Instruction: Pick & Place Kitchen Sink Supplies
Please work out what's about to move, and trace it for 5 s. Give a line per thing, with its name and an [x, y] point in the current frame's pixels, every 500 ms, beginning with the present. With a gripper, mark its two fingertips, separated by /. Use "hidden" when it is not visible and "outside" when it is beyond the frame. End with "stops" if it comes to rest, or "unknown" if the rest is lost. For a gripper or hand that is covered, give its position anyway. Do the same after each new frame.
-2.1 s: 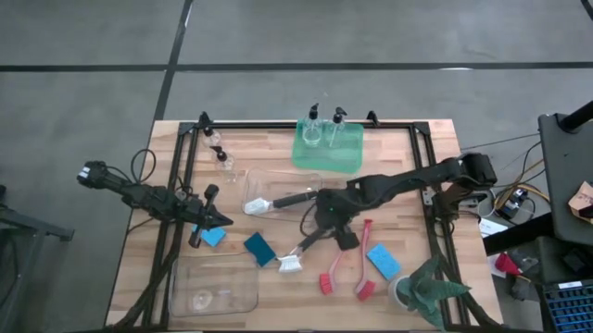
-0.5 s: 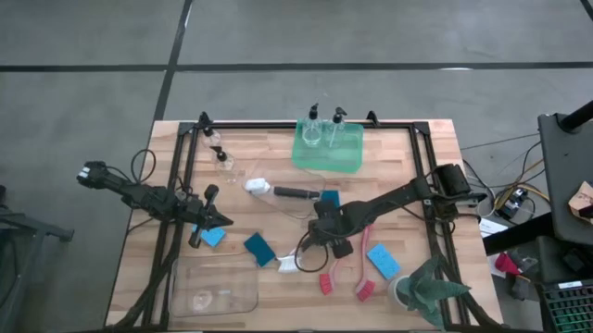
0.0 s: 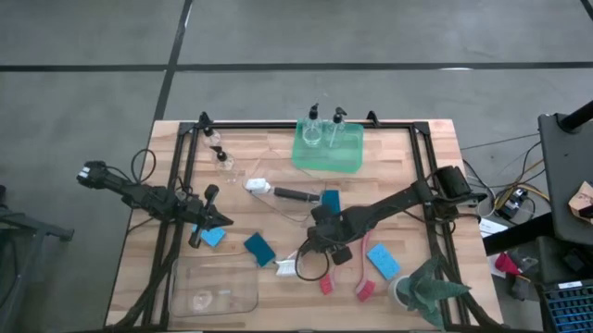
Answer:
clear plastic container: [284, 186] [284, 185] [283, 185] [283, 185] [283, 185] [285, 186] [290, 191] [294, 196] stops
white brush with black handle: [282, 191] [281, 191] [280, 191] [280, 191] [281, 191] [283, 191] [287, 196] [291, 202] [291, 205] stops
white brush with black handle: [304, 250] [304, 251] [305, 253] [289, 223] [282, 199] [286, 183] [290, 183] [291, 189] [292, 192] stops
robot's right gripper: [323, 242]/[319, 232] [315, 246]/[311, 237] [317, 247]/[314, 242] [312, 238]/[309, 231] [292, 184]/[294, 177] [294, 179]/[296, 174] [303, 188]/[305, 183] [305, 194]/[305, 188] [301, 199]/[301, 189] [319, 216]/[322, 204] [339, 254]/[335, 241]

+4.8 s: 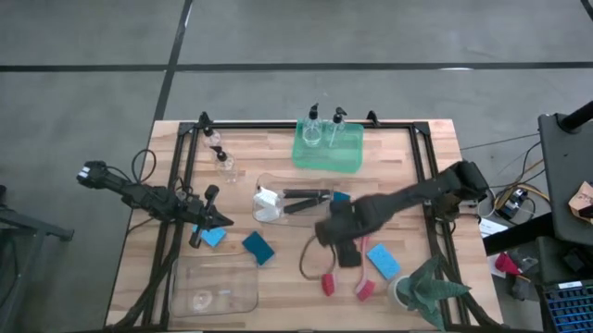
clear plastic container: [294, 201] [294, 201] [294, 201] [294, 201] [294, 201] [283, 194] [283, 194] [283, 194] [286, 194] [293, 195] [299, 195]
white brush with black handle: [291, 207] [291, 207] [291, 207] [291, 207] [291, 207] [280, 202] [280, 202] [280, 202] [284, 202] [291, 202] [297, 203]
white brush with black handle: [292, 195] [292, 195] [292, 195] [292, 195] [292, 195] [281, 189] [281, 189] [281, 189] [285, 189] [291, 189] [297, 190]
red dish brush: [337, 259] [337, 259] [337, 254] [335, 247] [322, 228] [313, 195] [308, 189] [299, 190] [297, 197] [297, 204] [297, 210]
robot's right gripper: [337, 245]/[335, 232] [341, 262]/[336, 250] [341, 266]/[337, 257] [333, 255]/[332, 253] [311, 239]/[311, 236] [297, 206]/[297, 203] [290, 190]/[291, 187] [281, 191]/[282, 188] [288, 198]/[289, 196] [291, 207]/[292, 204] [288, 209]/[290, 197]

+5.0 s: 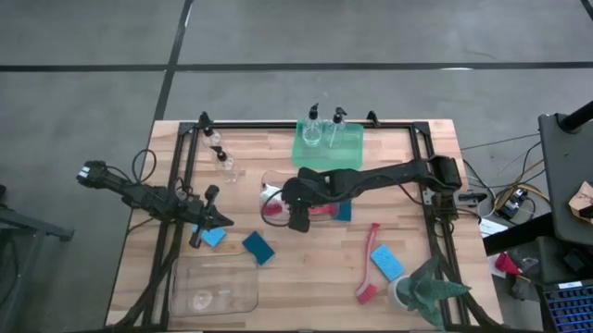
clear plastic container: [299, 195] [299, 195] [299, 195] [299, 195] [299, 195] [297, 195] [284, 195] [280, 194] [280, 193] [286, 197] [295, 199]
white brush with black handle: [297, 203] [297, 203] [297, 203] [297, 203] [297, 203] [295, 202] [283, 199] [280, 197] [279, 197] [286, 201] [294, 203]
white brush with black handle: [297, 190] [297, 190] [297, 190] [297, 190] [297, 190] [295, 189] [284, 185] [281, 184] [281, 184] [287, 188] [296, 191]
red dish brush: [297, 210] [297, 210] [297, 210] [297, 210] [297, 210] [294, 209] [277, 205] [274, 205] [273, 205] [281, 211] [289, 214]
red dish brush: [368, 265] [368, 265] [368, 265] [370, 266] [374, 267] [377, 261] [350, 246] [298, 199] [284, 183] [292, 190] [296, 199]
light blue sponge: [386, 263] [386, 263] [386, 263] [388, 262] [391, 262] [391, 253] [391, 248] stops
potted green plant: [425, 291] [425, 291] [425, 291] [426, 291] [426, 291] [441, 294] stops
robot's right gripper: [288, 209]/[290, 197] [320, 231]/[325, 221] [353, 239]/[361, 233] [367, 246]/[375, 241] [367, 249]/[375, 244] [356, 243]/[359, 240] [327, 242]/[329, 238] [286, 201]/[287, 197] [270, 176]/[271, 172] [281, 189]/[282, 185] [286, 197]/[287, 193]

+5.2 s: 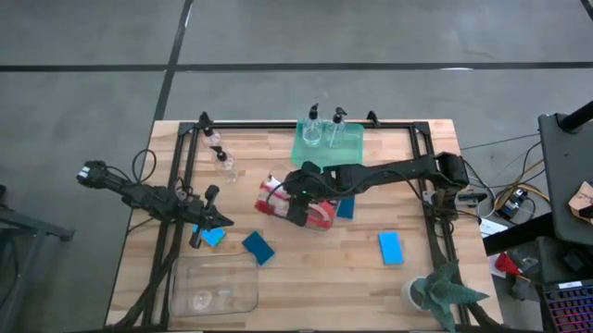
light blue sponge: [391, 248] [391, 248] [391, 248] [392, 248] [389, 248] [375, 250] [361, 252] [334, 255] [307, 261] [285, 270] [265, 257]
robot's right gripper: [286, 199]/[288, 192] [298, 214]/[302, 202] [340, 239]/[347, 230] [371, 245]/[380, 239] [382, 249]/[389, 245] [382, 248]/[382, 248] [351, 252]/[351, 252] [328, 263]/[328, 263] [307, 275]/[307, 275] [289, 276]/[289, 276] [269, 262]/[269, 262]

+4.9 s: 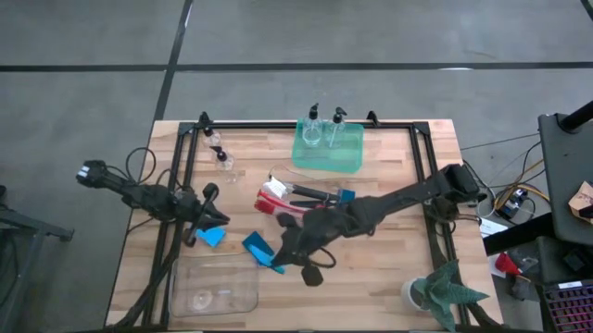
light blue sponge: [267, 259] [259, 249] [256, 245] [256, 244] [251, 247] [242, 253] [233, 258] [230, 265] [230, 273] [231, 281] [231, 284]
robot's left gripper: [230, 220]/[229, 223] [232, 215]/[226, 228] [244, 219]/[239, 233] [251, 235]/[243, 249] [255, 233]/[248, 246] [252, 244]/[252, 245] [228, 266]/[227, 267] [224, 260]/[224, 261] [225, 264]/[221, 270] stops
robot's right gripper: [272, 265]/[272, 265] [264, 254]/[264, 254] [262, 249]/[262, 249] [262, 250]/[262, 250] [261, 248]/[261, 248] [265, 252]/[265, 252] [292, 271]/[292, 271] [311, 260]/[311, 260] [322, 256]/[322, 256] [332, 238]/[332, 238] [348, 237]/[350, 231]

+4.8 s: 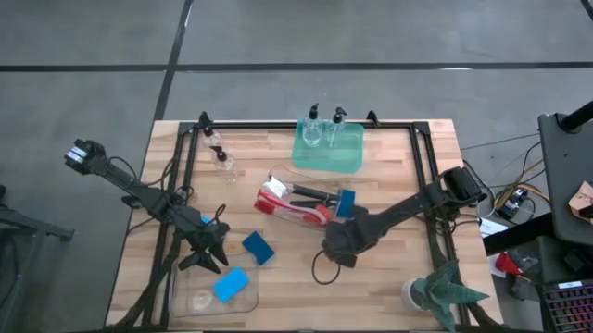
dark blue sponge: [346, 204] [345, 204] [345, 204] [345, 204] [345, 204] [345, 204] [345, 203] [343, 215] [335, 248] [305, 268] [286, 266]
robot's left gripper: [227, 265]/[220, 272] [227, 265]/[220, 272] [227, 265]/[220, 272] [227, 265]/[220, 272] [227, 265]/[220, 272] [227, 265]/[220, 272] [227, 264]/[220, 272] [227, 264]/[220, 272] [233, 261]/[225, 270] [246, 239]/[241, 251] [261, 244]/[256, 256]
robot's right gripper: [344, 238]/[345, 233] [347, 234]/[349, 227] [347, 239]/[348, 232] [347, 233]/[348, 229] [345, 228]/[346, 220] [346, 221]/[348, 214] [347, 215]/[348, 212] [352, 223]/[352, 223] [341, 258]/[341, 258] [316, 277]/[316, 277] [301, 271]/[301, 271]

